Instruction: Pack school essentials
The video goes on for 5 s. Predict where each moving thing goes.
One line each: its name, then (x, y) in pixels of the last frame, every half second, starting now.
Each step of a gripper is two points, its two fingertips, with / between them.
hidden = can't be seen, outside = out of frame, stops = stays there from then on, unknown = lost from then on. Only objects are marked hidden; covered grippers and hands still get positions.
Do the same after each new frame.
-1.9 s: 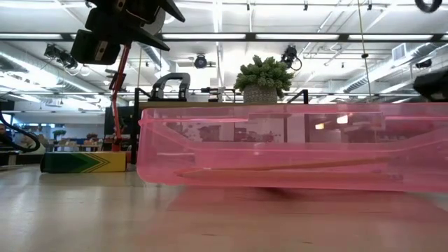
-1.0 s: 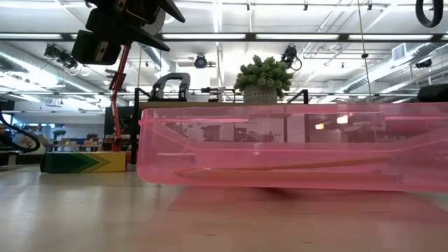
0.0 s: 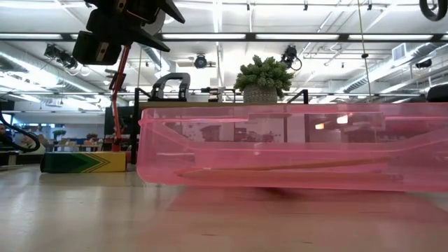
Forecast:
robot's left gripper: (169, 49)/(183, 20) (169, 50)/(182, 21) (169, 50)/(183, 22) (169, 50)/(184, 22) (167, 53)/(182, 25) (167, 53)/(182, 25) (167, 53)/(182, 26) (167, 54)/(181, 27) (169, 55)/(183, 28) (197, 17)/outside outside
robot's right gripper: outside outside outside outside outside outside outside outside outside outside/(446, 110) outside/(444, 91)

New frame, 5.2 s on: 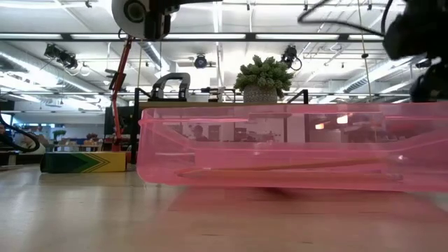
lavender sticky note pad: hidden hidden hidden hidden hidden hidden hidden hidden (407, 133) (387, 94) (376, 89)
robot's left gripper: outside outside outside outside outside (209, 4)/outside (208, 6)/outside (198, 7)/outside (197, 11)/outside (196, 18)/outside (195, 17)/outside
robot's right gripper: outside outside (438, 156)/(419, 166) outside/(442, 184) outside outside outside outside (438, 93)/(437, 93) (363, 24)/(363, 24) (345, 66)/(345, 66)

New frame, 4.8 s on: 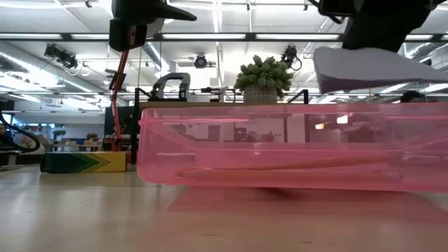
lavender sticky note pad: (375, 70) (378, 118) (370, 156) (368, 163) stops
robot's left gripper: (196, 17)/outside (195, 17)/outside (195, 17)/outside (195, 16)/outside (134, 87)/(142, 66) (110, 75)/(112, 70) (134, 66)/(138, 60) (96, 101)/(92, 105) (89, 130)/(87, 139) (77, 137)/(81, 145) (66, 145)/(65, 154)
robot's right gripper: (349, 49)/(349, 49) (354, 88)/(353, 89) (349, 81)/(345, 94) (339, 81)/(334, 101) (338, 60)/(333, 84) (340, 59)/(335, 84) outside/(292, 4) outside/(302, 13) (313, 19)/(315, 37) (318, 28)/(320, 45) (318, 28)/(321, 46)

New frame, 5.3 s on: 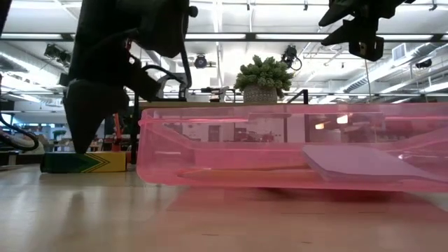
translucent pink pencil case: (298, 147) (298, 147) (298, 147) (298, 147) (298, 147) (298, 147) (298, 147) (298, 147) (298, 147) (297, 161) (296, 170)
green and yellow crayon box: (84, 162) (82, 162) (81, 162) (85, 162) (96, 144) (157, 100) (227, 58) (258, 61) (262, 95) (268, 142) (271, 164)
lavender sticky note pad: (368, 163) (368, 163) (368, 163) (368, 163) (368, 163) (368, 163) (368, 163) (368, 163) (368, 163) (374, 173) (378, 180)
robot's left gripper: (78, 145)/(79, 153) (83, 155)/(80, 165) (87, 154)/(86, 164) (90, 161)/(90, 162) (91, 145)/(91, 145) (147, 95)/(147, 95) (241, 37)/(241, 37) (247, 32)/(247, 32) (249, 80)/(249, 79) (256, 91)/(256, 84) (316, 4)/outside
robot's right gripper: (319, 28)/(322, 46) (320, 29)/(322, 46) (321, 30)/(324, 48) (329, 29)/(331, 48) (338, 26)/(338, 46) (376, 22)/(375, 42) (392, 25)/(394, 44) (385, 36)/(387, 52) (382, 44)/(385, 59) (381, 26)/(384, 44) (406, 9)/(406, 30)

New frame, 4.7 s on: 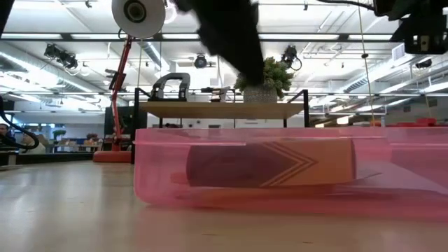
robot's left gripper: (260, 83)/(259, 68) outside outside outside outside outside (45, 42)/(46, 17) outside/(20, 83) outside/(15, 108) (3, 112)/(30, 105) outside/(10, 110)
robot's right gripper: (390, 20)/(392, 40) (401, 5)/(402, 27) (408, 2)/(406, 25) (421, 5)/(419, 28) (404, 5)/(403, 26) (396, 7)/(396, 27) (396, 7)/(395, 27) (395, 7)/(396, 27) (413, 7)/(413, 29) stops

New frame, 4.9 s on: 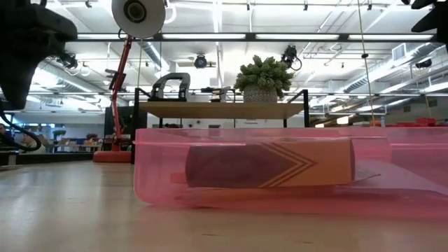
yellow sticky note pad: hidden hidden hidden hidden hidden hidden hidden (3, 169) (14, 163) (21, 151) (29, 146)
robot's left gripper: outside/(18, 110) outside outside outside outside outside outside outside outside outside outside
robot's right gripper: (415, 7)/(415, 29) (407, 10)/(407, 31) (402, 10)/(402, 30) (402, 9)/(402, 30) (401, 9)/(402, 30) (401, 9)/(402, 30) (403, 8)/(403, 29) (402, 9)/(402, 29) (399, 10)/(399, 30) stops

